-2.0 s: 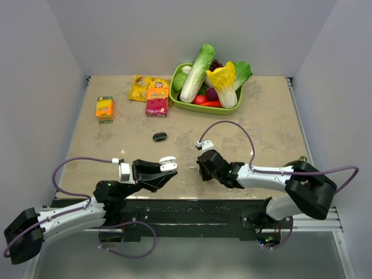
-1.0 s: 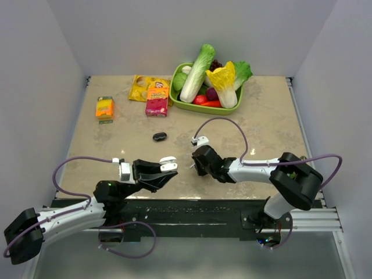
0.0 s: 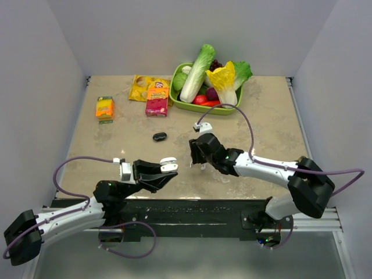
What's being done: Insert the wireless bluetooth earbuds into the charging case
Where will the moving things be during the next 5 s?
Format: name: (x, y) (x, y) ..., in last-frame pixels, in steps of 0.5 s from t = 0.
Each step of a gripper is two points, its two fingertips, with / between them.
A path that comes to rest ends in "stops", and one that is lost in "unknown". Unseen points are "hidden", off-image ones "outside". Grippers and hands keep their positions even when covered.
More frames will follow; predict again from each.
white charging case: (169, 164) (168, 164) (167, 164) (167, 164) (166, 163) (166, 163) (166, 163) (163, 163) (168, 161) (173, 160) (176, 158)
first white earbud: (192, 164) hidden hidden hidden (192, 164) (192, 164) hidden (191, 148) (198, 133) (203, 138) (198, 146)
robot's left gripper: (176, 166)/(177, 171) (175, 165)/(176, 171) (175, 165)/(176, 171) (174, 165)/(176, 171) (173, 165)/(175, 170) (174, 164)/(176, 170) (174, 164)/(175, 170) (171, 164)/(172, 169) (174, 161)/(176, 167) (177, 159)/(180, 164) (182, 158)/(184, 164)
robot's right gripper: (192, 154)/(201, 151) (186, 158)/(194, 154) (187, 163)/(195, 159) (188, 163)/(194, 161) (189, 163)/(193, 161) (190, 162)/(192, 162) (192, 161)/(194, 160) (190, 141)/(192, 141) (198, 128)/(200, 127) (201, 135)/(202, 133) (197, 146)/(198, 143)

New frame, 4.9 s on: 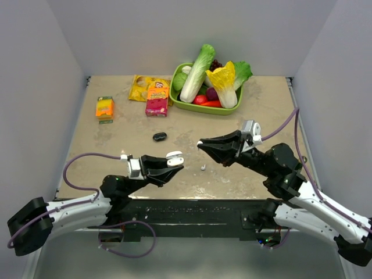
white charging case: (175, 159) (182, 154) (185, 153) (187, 153) (188, 152) stops
first white earbud: (199, 145) (194, 153) (194, 149) (195, 147) (196, 146) (198, 145) (198, 146) (198, 146) (197, 146) (196, 148) (196, 149)
robot's left gripper: (181, 159)/(183, 165) (188, 156)/(190, 161) (191, 155)/(193, 161) (193, 155)/(195, 160) (194, 155)/(195, 160) (195, 153)/(196, 158) (196, 150)/(197, 155) (196, 150)/(198, 155) (196, 149)/(197, 155) (193, 152)/(195, 157) (194, 152)/(196, 157)
robot's right gripper: (198, 143)/(199, 141) (192, 152)/(193, 150) (193, 148)/(194, 145) (193, 146)/(195, 143) (194, 146)/(195, 143) (195, 145)/(197, 142) (197, 145)/(198, 142) (194, 148)/(198, 141) (200, 143)/(209, 131) (202, 141)/(209, 136) (201, 145)/(208, 138)

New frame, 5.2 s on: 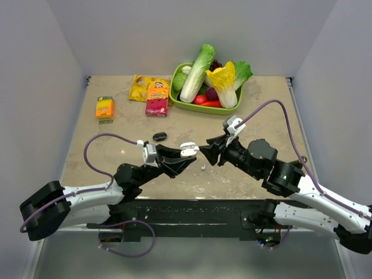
robot's right gripper: (199, 147)/(206, 140) (198, 148)/(204, 142) (198, 148)/(205, 142) (196, 152)/(203, 144) (192, 154)/(199, 146) (190, 154)/(197, 146) (190, 152)/(198, 145) (189, 153)/(197, 146) (188, 152)/(196, 145) (181, 156)/(188, 148) (196, 144)/(204, 137)

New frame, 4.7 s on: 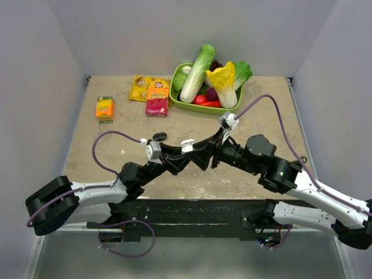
white charging case: (188, 146) (185, 149) (185, 150) (186, 151) (186, 152) (175, 155) (168, 156) stops
first white earbud: hidden (190, 150) (189, 151) hidden hidden (178, 158) (172, 158) stops
second white earbud: hidden (203, 168) (203, 168) (203, 168) (203, 168) (203, 168) (203, 168) (203, 168) hidden hidden (202, 157)
robot's left gripper: (193, 149)/(196, 153) (191, 151)/(193, 156) (191, 152)/(193, 156) (191, 153)/(193, 157) (191, 153)/(193, 158) (181, 157)/(183, 162) (174, 157)/(176, 162) stops
robot's right gripper: (185, 153)/(192, 145) (195, 146)/(204, 139) (192, 148)/(202, 141) (190, 149)/(199, 142) (187, 151)/(200, 141) (204, 149)/(212, 145) (208, 172)/(208, 172) (204, 171)/(204, 171) (201, 163)/(201, 163) (189, 154)/(196, 152) (205, 148)/(205, 148)

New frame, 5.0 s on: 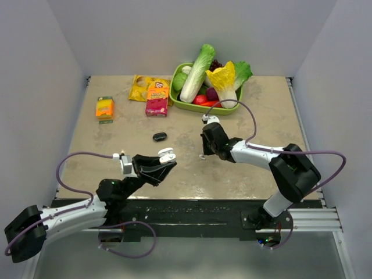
white charging case: (167, 155) (168, 155) (167, 155) (166, 155) (165, 155) (166, 156) (164, 156) (165, 156) (166, 156) (167, 156) (176, 152)
first white earbud: (171, 157) (172, 157) (171, 157) (170, 157) (169, 157) (170, 157) (168, 158) (169, 158) (171, 158) (171, 157) (180, 153)
second white earbud: (202, 157) (201, 157) (200, 158) (199, 158) (199, 158) (199, 158) (200, 158) (200, 158) (201, 159) (201, 142) (205, 132)
robot's left gripper: (173, 157)/(176, 161) (173, 156)/(175, 161) (174, 157)/(177, 161) (173, 157)/(175, 161) (172, 156)/(175, 161) (173, 157)/(175, 162) (171, 157)/(173, 162) (174, 158)/(175, 163) (174, 158)/(175, 163) (172, 157)/(174, 162) (181, 155)/(184, 160)
robot's right gripper: (205, 148)/(205, 148) (206, 155)/(206, 155) (201, 161)/(201, 161) (194, 152)/(203, 150) (194, 155)/(202, 152) (193, 155)/(202, 152) (196, 155)/(203, 153) (197, 156)/(203, 154) (199, 156)/(202, 155) (198, 138)/(200, 137) (207, 128)/(210, 126)

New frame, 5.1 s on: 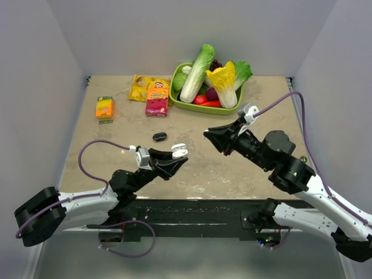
white charging case: (180, 151) (193, 143) (197, 140) (199, 138) (201, 137) (202, 137) (202, 138) (203, 138) (202, 137) (201, 137) (200, 134)
first white earbud: (184, 152) (196, 145) hidden hidden hidden hidden hidden hidden hidden hidden hidden
second white earbud: (206, 133) (203, 137) (198, 140) (197, 137) (199, 133) (199, 134) (199, 135) (198, 136) (200, 135) (201, 135) (200, 132)
robot's left gripper: (185, 153)/(187, 157) (199, 144)/(201, 149) (202, 142)/(205, 147) (204, 140)/(207, 145) (207, 139)/(209, 144) (207, 140)/(209, 144) (207, 140)/(210, 145) (207, 141)/(210, 145) (206, 140)/(209, 144) (206, 140)/(209, 144) (205, 137)/(207, 142)
robot's right gripper: (205, 131)/(207, 129) (201, 138)/(203, 135) (197, 140)/(199, 137) (198, 134)/(201, 132) (199, 131)/(201, 129) (198, 133)/(201, 130) (199, 134)/(201, 132) (198, 135)/(200, 133) (199, 135)/(202, 133) (198, 136)/(203, 132) (196, 135)/(204, 129)

